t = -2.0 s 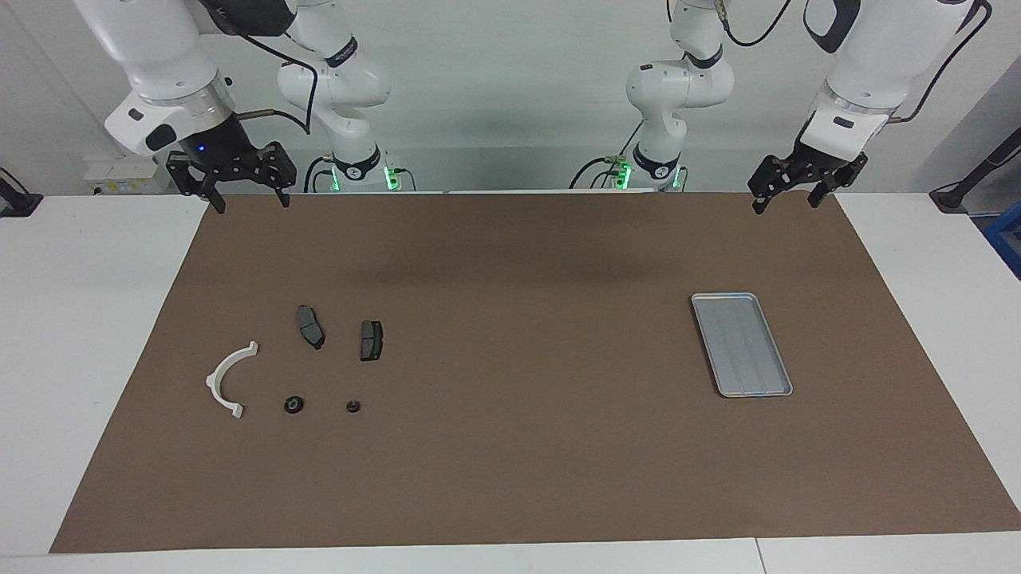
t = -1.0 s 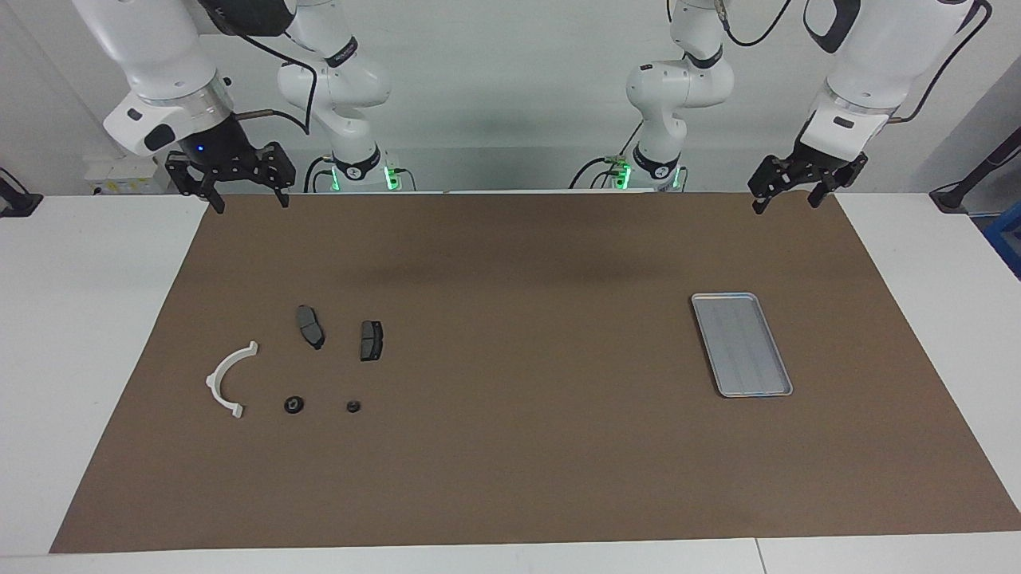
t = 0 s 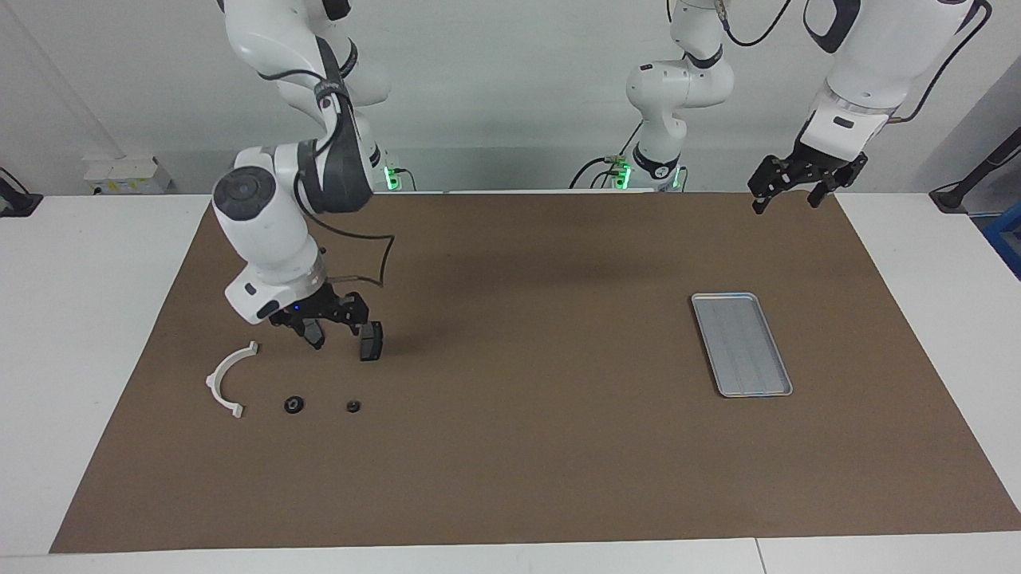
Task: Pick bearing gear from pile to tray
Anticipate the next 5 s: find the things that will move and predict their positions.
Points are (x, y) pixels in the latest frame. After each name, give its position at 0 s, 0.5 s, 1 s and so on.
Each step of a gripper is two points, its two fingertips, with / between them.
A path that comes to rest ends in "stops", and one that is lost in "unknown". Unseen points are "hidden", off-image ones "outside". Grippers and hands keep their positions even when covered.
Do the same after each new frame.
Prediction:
small black bearing gear: (353, 407) (353, 407) (353, 407) (353, 407) (353, 407) (352, 404) (357, 352) (467, 293) (551, 303) (571, 322) (560, 330)
robot's right gripper: (305, 335)/(355, 334) (327, 389)/(373, 392) (331, 399)/(376, 403) (331, 405)/(366, 409) (345, 407)/(363, 409) (349, 407)/(360, 409) (341, 352)/(354, 353) (500, 267)/(512, 272) (561, 284)/(571, 289) (560, 325)/(569, 330) (555, 330)/(564, 334)

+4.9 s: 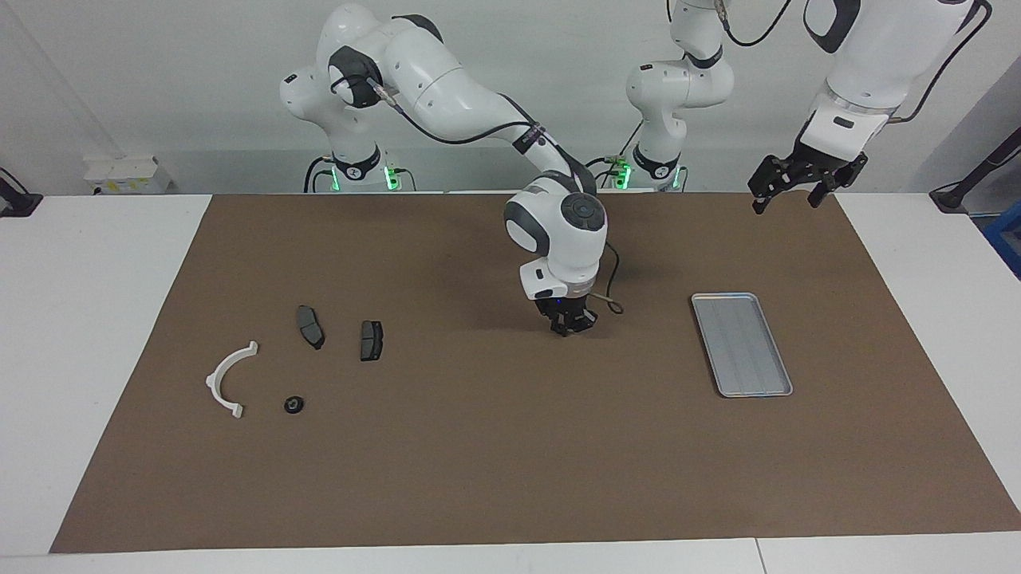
large black bearing gear: (294, 405) (294, 405) (294, 405) (294, 405) (294, 405) (294, 405) (294, 405) (294, 405) (290, 404) (284, 391) (270, 341)
robot's left gripper: (761, 210)/(812, 203) (761, 210)/(812, 203) (751, 208)/(803, 202) (676, 199)/(731, 200) (644, 203)/(697, 201) (561, 273)/(604, 263) (539, 319)/(572, 303) (540, 328)/(567, 313) (544, 335)/(565, 323) stops
robot's right gripper: (555, 329)/(564, 334) (534, 325)/(555, 337) (415, 314)/(466, 327) (278, 347)/(333, 352) (255, 385)/(303, 393) (264, 402)/(310, 409) (270, 400)/(315, 406) (275, 402)/(309, 406) (279, 403)/(297, 405) (275, 391)/(293, 392) (258, 341)/(280, 340)

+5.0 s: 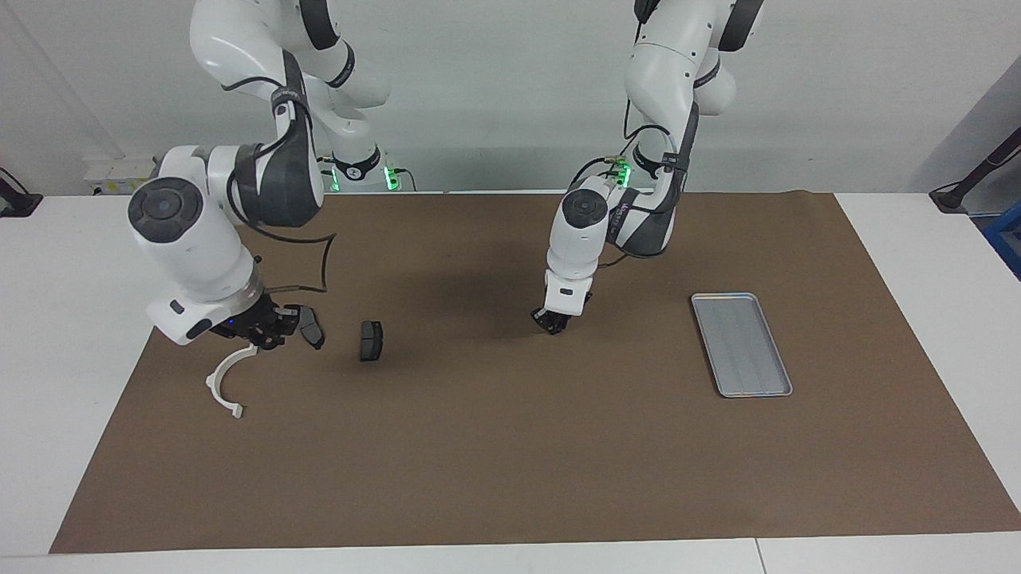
small black bearing gear: (554, 328) (634, 316) (714, 314) (741, 317) (732, 319) stops
large black bearing gear: (270, 341) (282, 310) (362, 285) (484, 279) (550, 307) (550, 333) stops
robot's left gripper: (551, 333)/(559, 328) (601, 325)/(610, 320) (733, 313)/(744, 311) (740, 322)/(750, 321) (730, 321)/(740, 320) (723, 323)/(736, 321) (717, 326)/(758, 323) (683, 324)/(723, 316) (615, 318)/(653, 306) (548, 348)/(585, 332) (536, 347)/(571, 330)
robot's right gripper: (258, 341)/(280, 340) (276, 299)/(299, 297) (335, 288)/(357, 289) (489, 268)/(507, 273) (541, 307)/(557, 312) (543, 334)/(559, 340) (543, 336)/(559, 342) (509, 343)/(549, 360) (462, 350)/(506, 364) (401, 367)/(450, 371) (305, 339)/(359, 336)

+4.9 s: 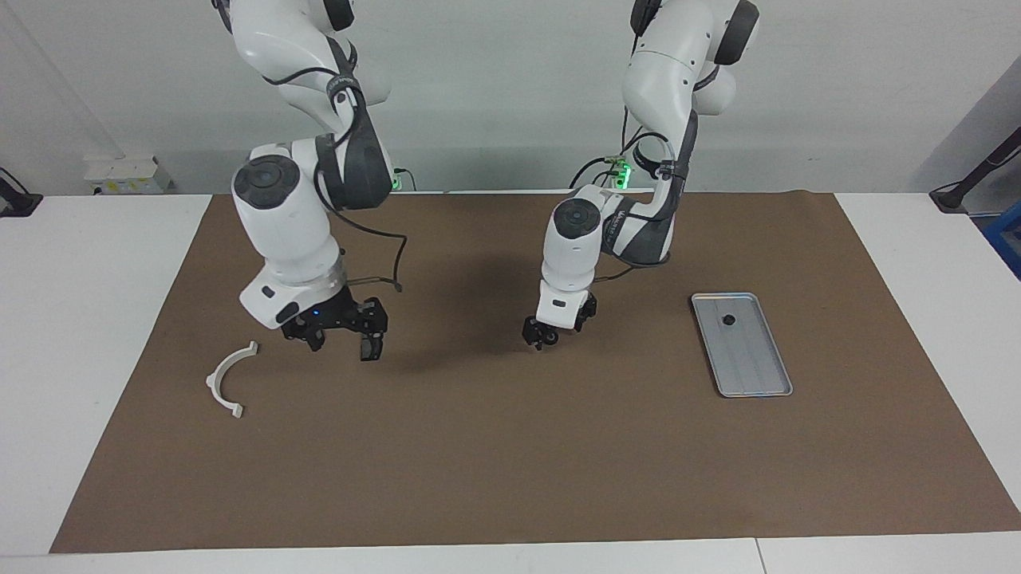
large black bearing gear: (550, 336) (550, 336) (559, 336) (641, 337) (734, 350) (746, 366) stops
robot's left gripper: (538, 349)/(574, 331) (535, 346)/(567, 329) (549, 342)/(561, 335) (632, 339)/(645, 332) (746, 353)/(762, 350) (741, 373)/(756, 370) (743, 370)/(758, 367) (737, 369)/(770, 363) (768, 293)/(813, 283) (778, 244)/(824, 236) (763, 236)/(813, 229)
robot's right gripper: (317, 346)/(371, 343) (248, 264)/(306, 263) (231, 212)/(290, 211) (231, 204)/(289, 204) (240, 203)/(297, 202) (242, 204)/(299, 202) (241, 206)/(298, 203) stops

